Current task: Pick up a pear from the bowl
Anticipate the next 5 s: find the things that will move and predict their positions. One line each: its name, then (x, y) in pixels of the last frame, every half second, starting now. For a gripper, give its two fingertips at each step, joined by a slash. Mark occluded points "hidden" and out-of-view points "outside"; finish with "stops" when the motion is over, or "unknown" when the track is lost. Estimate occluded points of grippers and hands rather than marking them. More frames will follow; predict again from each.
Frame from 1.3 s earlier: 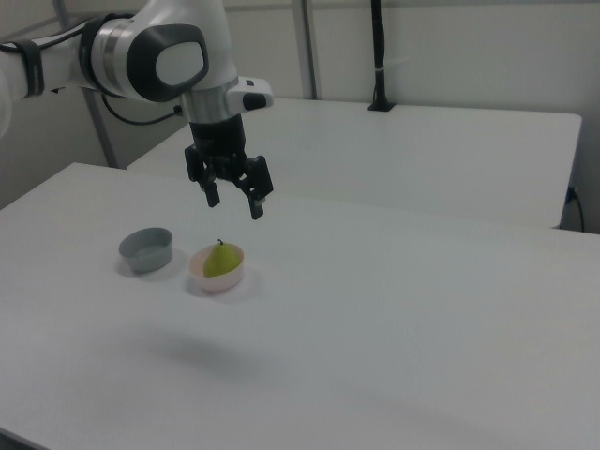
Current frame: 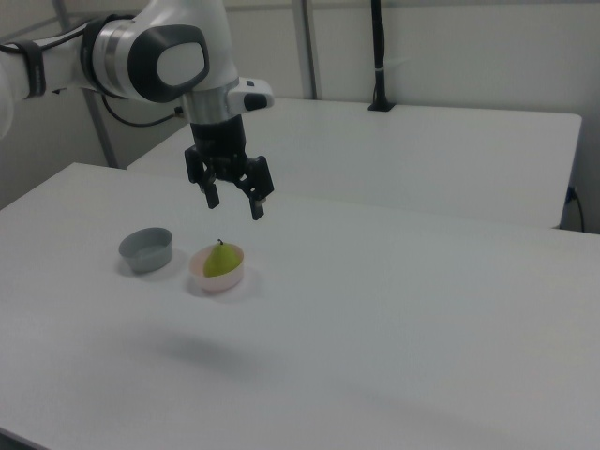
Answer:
green pear: (222, 263) (222, 263) (222, 263) (222, 263) (222, 263) (221, 263) (222, 238) (222, 212) (262, 225) (283, 256) (290, 275)
gripper: (258, 218)/(218, 207) (233, 220)/(192, 214) (238, 238)/(199, 234) (240, 254)/(206, 251) (239, 260)/(206, 258) (236, 261)/(210, 260) (236, 252)/(210, 250) (235, 209)/(208, 207) (277, 222)/(247, 217) (298, 253)/(268, 247) (310, 283)/(281, 278)

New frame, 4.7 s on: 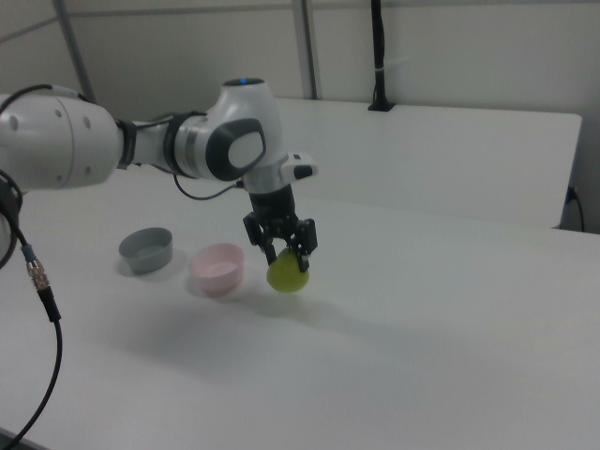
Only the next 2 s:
green pear: (288, 271) (291, 278) (294, 286) stops
gripper: (304, 270)/(276, 265) (312, 284)/(282, 280) (317, 260)/(280, 256) (279, 206)/(239, 199) (245, 207)/(204, 198)

